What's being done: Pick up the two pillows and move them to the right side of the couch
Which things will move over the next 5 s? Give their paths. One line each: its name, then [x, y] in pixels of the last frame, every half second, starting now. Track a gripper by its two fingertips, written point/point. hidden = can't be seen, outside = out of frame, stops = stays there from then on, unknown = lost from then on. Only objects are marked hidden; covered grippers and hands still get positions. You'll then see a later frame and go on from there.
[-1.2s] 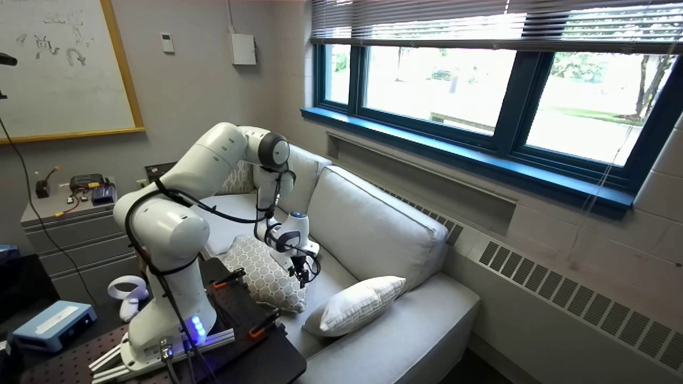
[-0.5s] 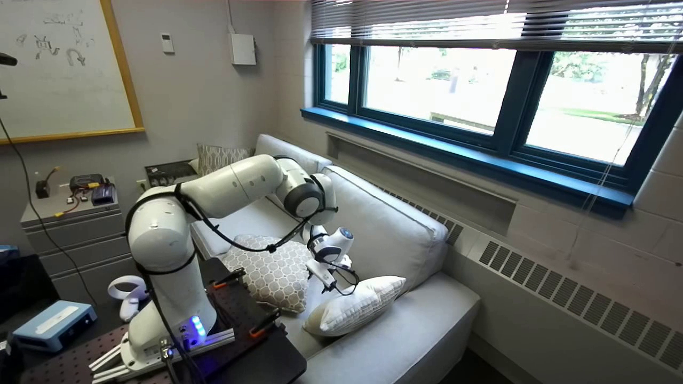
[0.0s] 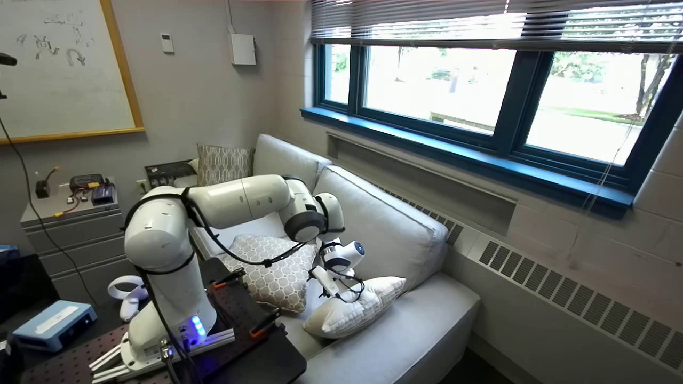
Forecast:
gray lattice-patterned pillow: [265, 273] [265, 273] [265, 273] [264, 272] [263, 270] [262, 267] [261, 264] [259, 259] [259, 253] [266, 249] [285, 253]
gripper: [319, 297]/[308, 283] [307, 284]/[298, 268] [296, 282]/[289, 265] [290, 280]/[285, 267] [288, 273]/[287, 270] [287, 270]/[287, 269] [282, 265]/[281, 264] [269, 258]/[269, 257] [261, 248]/[261, 248] [278, 233]/[277, 233] [296, 225]/[296, 225]

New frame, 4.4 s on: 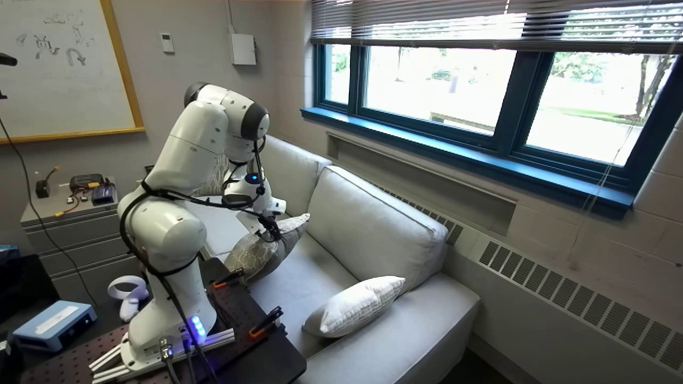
gray lattice-patterned pillow: [263, 249] [281, 252] [300, 256] [308, 263] [316, 267] [321, 268] [325, 269] [324, 271] [322, 273] [321, 272] [326, 279]
gripper: [273, 235]/[273, 235] [293, 226]/[293, 225] [305, 226]/[304, 225] [309, 233]/[309, 232] [318, 232]/[318, 232] [331, 231]/[331, 230] [339, 233]/[339, 233] [339, 236]/[339, 235] [331, 239]/[331, 239] [327, 239]/[327, 239] [339, 252]/[338, 249]

